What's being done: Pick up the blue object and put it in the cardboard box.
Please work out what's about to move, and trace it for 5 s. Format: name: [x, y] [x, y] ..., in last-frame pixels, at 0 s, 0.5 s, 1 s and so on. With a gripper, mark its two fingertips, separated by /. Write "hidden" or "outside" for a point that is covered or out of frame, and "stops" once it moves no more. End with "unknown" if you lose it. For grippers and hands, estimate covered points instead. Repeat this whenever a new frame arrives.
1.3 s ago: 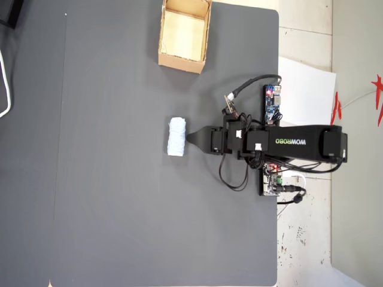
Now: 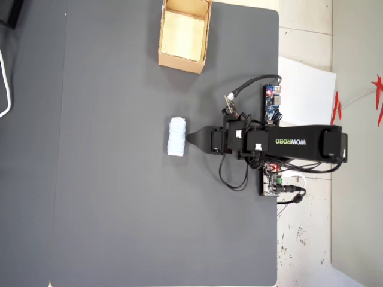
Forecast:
light blue spool of string: [177, 137] [177, 137] [177, 137] [177, 137] [177, 137] [179, 137] [176, 133] [185, 130] [180, 94] [179, 71] [179, 54]
gripper: [190, 138]/[199, 139] [190, 138]/[199, 139] [190, 139]/[199, 140] [179, 136]/[187, 138] [176, 137]/[190, 139] [172, 138]/[186, 139] [169, 133]/[177, 134] [179, 131]/[185, 132] [178, 93]/[181, 100] [176, 21]/[178, 33] [182, 13]/[184, 32]

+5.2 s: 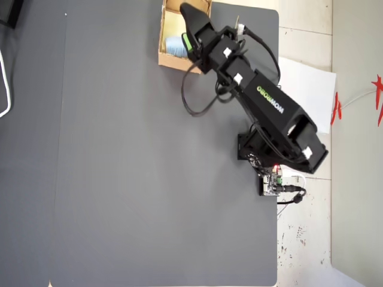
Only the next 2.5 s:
light blue spool of string: [179, 47] [178, 38] [179, 41] stops
gripper: [181, 16]/[183, 35] [169, 68]/[173, 80] [174, 124]/[180, 128] [187, 140]/[196, 141] [190, 141]/[199, 142] [190, 140]/[199, 142]

